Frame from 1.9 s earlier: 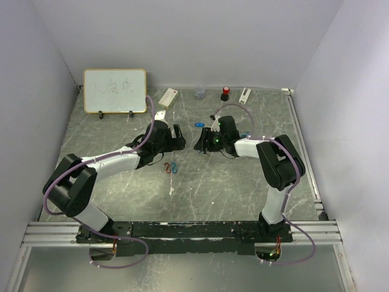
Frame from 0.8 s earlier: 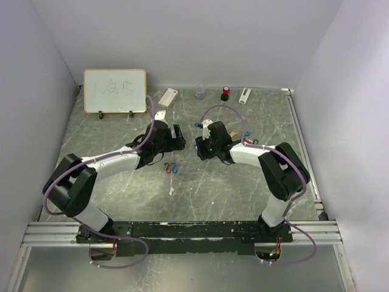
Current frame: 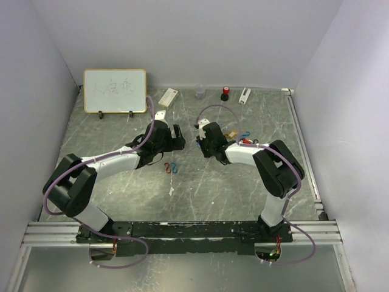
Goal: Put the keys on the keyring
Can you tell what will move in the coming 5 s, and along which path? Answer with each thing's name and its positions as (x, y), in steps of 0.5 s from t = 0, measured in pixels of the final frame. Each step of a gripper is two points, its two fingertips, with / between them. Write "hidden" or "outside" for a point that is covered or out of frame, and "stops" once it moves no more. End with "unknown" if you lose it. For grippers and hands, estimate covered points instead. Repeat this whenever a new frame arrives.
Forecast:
key with blue tag: (199, 145) (201, 143) (200, 144) (197, 149) (195, 153) stops
robot's left gripper: (167, 143)/(184, 141) (167, 142)/(184, 141) (167, 142)/(184, 140) (163, 146)/(179, 145) (159, 165)/(174, 164) (157, 170)/(171, 169) (157, 167)/(171, 166) (156, 166)/(168, 165) (156, 165)/(165, 165) (160, 165)/(168, 165) (161, 165)/(170, 166)
robot's right gripper: (202, 150)/(204, 149) (204, 145)/(204, 145) (205, 141)/(205, 141) (201, 145)/(202, 145) (196, 150)/(196, 149) stops

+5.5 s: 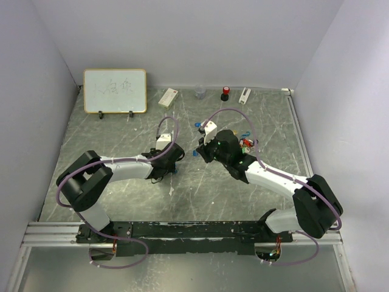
robot's left gripper: (160, 166)/(171, 166) (160, 167)/(170, 167) (165, 168)/(166, 168) (165, 168)/(165, 168) (165, 168)/(165, 168) (162, 168)/(167, 168) (163, 168)/(167, 168) (162, 168)/(167, 168) (163, 169)/(163, 169) (163, 164)/(163, 164) (172, 150)/(172, 150)

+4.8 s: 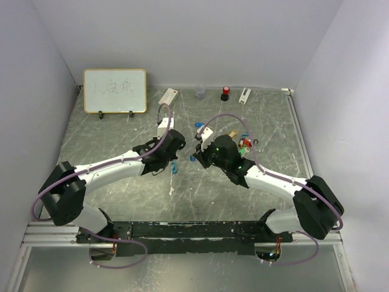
key with blue tag: (193, 158) (188, 156) (187, 155) (187, 155) (187, 155) (187, 155) (186, 156) (185, 157) stops
robot's left gripper: (170, 150)/(170, 150) (177, 150)/(177, 150) (181, 146)/(181, 146) stops
robot's right gripper: (193, 154)/(193, 154) (188, 153)/(189, 152) (188, 154)/(188, 153) (188, 152)/(189, 152) (188, 152)/(188, 151) (187, 153)/(187, 152) (186, 153)/(186, 153) (185, 154)/(186, 153) (185, 156)/(185, 155) (184, 157)/(185, 156) (183, 159)/(183, 159)

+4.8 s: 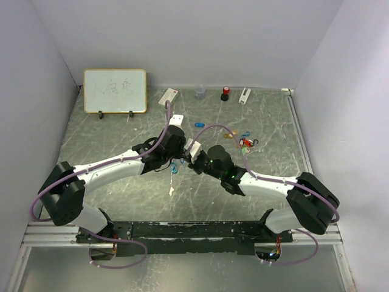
key with blue tag: (183, 160) (185, 160) (185, 159) (188, 158) (197, 153) (222, 134) hidden (218, 141) (213, 141) (209, 144) (206, 145)
red S-shaped carabiner: hidden hidden (184, 156) (187, 156) (195, 151) (220, 133) (219, 136) (218, 138) (215, 139) (208, 142) (205, 144)
robot's left gripper: (183, 148)/(183, 148) (183, 147)/(183, 147) (176, 143)/(185, 143) (169, 140)/(182, 140) (157, 142)/(174, 140) (157, 143)/(174, 140) (158, 144)/(175, 141) stops
robot's right gripper: (184, 158)/(184, 158) (183, 159)/(184, 159) (185, 157)/(186, 157) (187, 158)/(187, 158) (196, 147)/(197, 147) (221, 132)/(222, 131) (212, 137)/(213, 137) (224, 135)/(224, 135) (217, 136)/(217, 136) (214, 138)/(216, 138) (216, 132)/(224, 132)

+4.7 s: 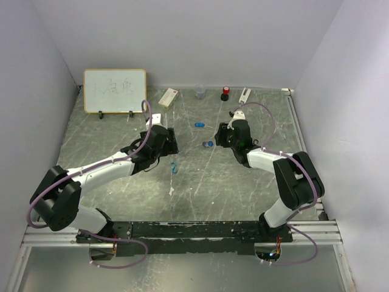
robot's right gripper: (216, 136)/(224, 136) (208, 125)/(218, 124) (202, 122)/(211, 120) (202, 126)/(211, 123) (201, 128)/(209, 126) (195, 134)/(202, 132) (199, 132)/(205, 131) (196, 132)/(201, 131) (200, 132)/(202, 132) (205, 133)/(205, 133) (214, 140)/(215, 140)

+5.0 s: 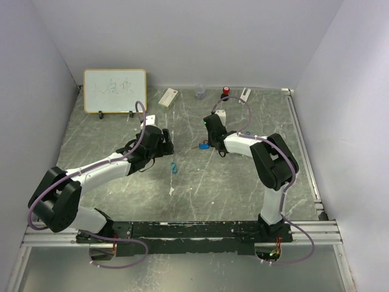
robot's right gripper: (215, 140)/(215, 140) (215, 136)/(219, 136) (212, 140)/(219, 139) (210, 141)/(219, 139) (210, 136)/(219, 135) (206, 133)/(214, 134) (208, 133)/(215, 133) (210, 134)/(218, 133) (210, 134)/(216, 134) (211, 135)/(214, 135) (215, 140)/(219, 140)

